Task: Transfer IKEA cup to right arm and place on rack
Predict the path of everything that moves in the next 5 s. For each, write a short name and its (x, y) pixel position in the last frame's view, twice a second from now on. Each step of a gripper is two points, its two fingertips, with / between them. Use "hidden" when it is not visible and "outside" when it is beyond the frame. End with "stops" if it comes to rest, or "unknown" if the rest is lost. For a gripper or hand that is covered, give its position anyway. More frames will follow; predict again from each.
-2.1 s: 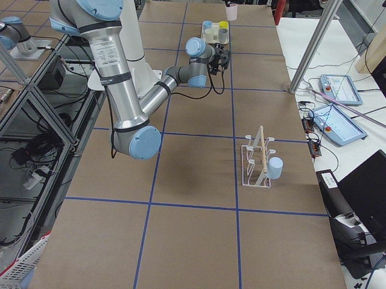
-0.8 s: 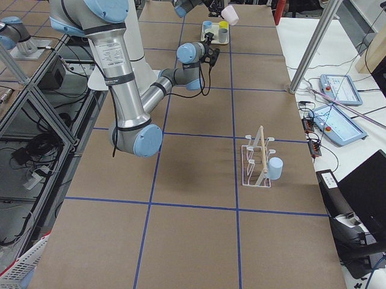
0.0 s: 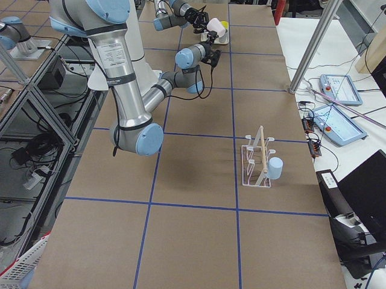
pink cup: (216, 28) (214, 31) (212, 35) (210, 38) (209, 39) (208, 39) (208, 39) (208, 39) (213, 42) (222, 47) (236, 56)
robot's left gripper: (211, 31)/(211, 31) (209, 36)/(210, 36) (208, 39)/(208, 39) (205, 41)/(206, 41) (204, 42)/(204, 42) (203, 43)/(203, 42) (203, 43)/(203, 43) (203, 43)/(203, 42) (200, 45)/(205, 35) (199, 46)/(205, 32) (202, 44)/(206, 31)
robot's right gripper: (217, 36)/(212, 52) (217, 36)/(212, 51) (217, 35)/(211, 50) (217, 35)/(212, 50) (216, 35)/(211, 50) (217, 35)/(211, 49) (217, 34)/(211, 49) (217, 38)/(213, 48) (218, 39)/(214, 49) (227, 41)/(224, 52) (244, 54)/(242, 66)

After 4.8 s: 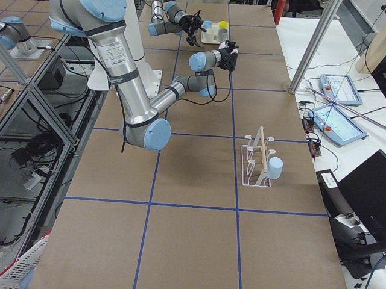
pink cup: (227, 50) (245, 63) (259, 75) (272, 87) (283, 103) (293, 125) (290, 137) (283, 143) (279, 145) (275, 148) (272, 151)
robot's left gripper: (200, 45)/(206, 31) (207, 43)/(211, 31) (220, 35)/(225, 28) (229, 19)/(236, 16) (231, 9)/(237, 8) (229, 4)/(234, 5) stops
robot's right gripper: (237, 46)/(234, 58) (252, 61)/(250, 73) (266, 69)/(265, 81) (280, 78)/(280, 90) (295, 94)/(296, 104) (306, 121)/(308, 131) (303, 133)/(305, 143) (293, 136)/(295, 146) (287, 138)/(290, 148) (285, 141)/(287, 150) (284, 143)/(286, 153)

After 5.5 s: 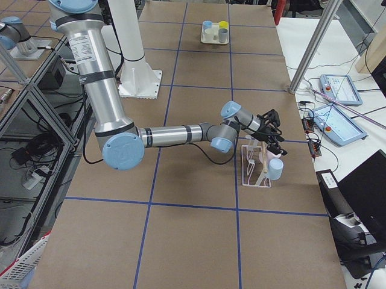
robot's left gripper: (228, 2)/(233, 4) (228, 3)/(233, 4) (228, 3)/(232, 5) outside/(229, 2) outside/(225, 2) (225, 2)/(224, 7) (227, 9)/(227, 13) (226, 15)/(227, 19) (225, 18)/(225, 23) (223, 20)/(224, 25) (223, 22)/(223, 25)
robot's right gripper: (283, 141)/(285, 153) (282, 138)/(286, 151) (283, 122)/(288, 137) (273, 90)/(276, 106) (259, 67)/(258, 85) (247, 52)/(244, 71) (241, 49)/(237, 68) stops

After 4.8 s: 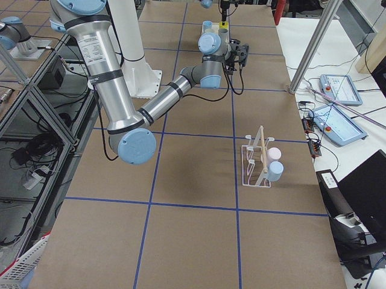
yellow cup: (223, 28) (224, 26) (224, 23) (225, 16) (226, 10) (228, 6) (230, 11) (233, 16) (230, 18) (224, 20) (220, 24)
robot's left gripper: (223, 21)/(223, 25) (223, 24)/(223, 24) (225, 15)/(225, 15) (225, 1)/(225, 2) outside (226, 2)/(226, 2) (228, 9)/(228, 9) (230, 16)/(230, 16) (229, 20)/(229, 19) (221, 23)/(221, 23) (214, 28)/(214, 28)
robot's right gripper: (239, 51)/(235, 69) (239, 51)/(235, 70) (239, 51)/(235, 70) (239, 52)/(235, 71) (238, 52)/(234, 70) (227, 51)/(223, 68) (218, 46)/(212, 62) (215, 38)/(209, 53) (217, 33)/(211, 49) (217, 30)/(211, 46) (217, 26)/(211, 42)

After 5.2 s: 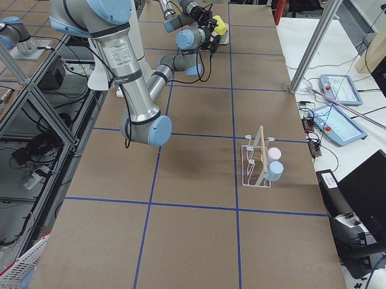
yellow cup: (218, 25) (216, 27) (213, 29) (211, 31) (210, 31) (209, 31) (209, 32) (209, 32) (210, 32) (214, 35) (227, 44)
robot's left gripper: (213, 29)/(213, 29) (210, 32)/(210, 32) (208, 33)/(208, 33) (206, 35)/(206, 35) (204, 36)/(204, 36) (203, 36)/(203, 36) (203, 36)/(203, 36) (202, 36)/(203, 36) (200, 38)/(205, 31) (198, 40)/(206, 26) (199, 39)/(206, 25)
robot's right gripper: (217, 25)/(211, 41) (216, 24)/(211, 40) (216, 25)/(210, 41) (216, 25)/(210, 41) (215, 26)/(210, 41) (215, 26)/(210, 41) (216, 27)/(210, 42) (215, 28)/(210, 42) (215, 30)/(211, 41) (220, 30)/(216, 42) (235, 34)/(231, 46)

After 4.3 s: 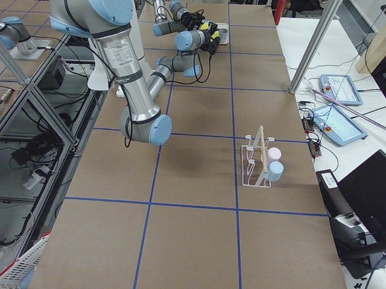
yellow cup: (210, 32) (223, 41) (236, 51) (249, 60) (264, 84) (278, 108) (282, 122) (282, 129) (277, 135) (272, 141) (268, 143)
robot's left gripper: (198, 40)/(206, 26) (199, 40)/(206, 25) (202, 38)/(208, 24) (213, 37)/(217, 25) (224, 27)/(229, 20) (228, 17)/(234, 12) stops
robot's right gripper: (218, 30)/(214, 41) (229, 33)/(225, 44) (245, 40)/(242, 53) (258, 56)/(256, 69) (271, 76)/(270, 87) (289, 104)/(287, 113) (295, 119)/(294, 128) (290, 124)/(290, 133) (284, 130)/(284, 139) (282, 130)/(283, 139) (279, 125)/(279, 138)

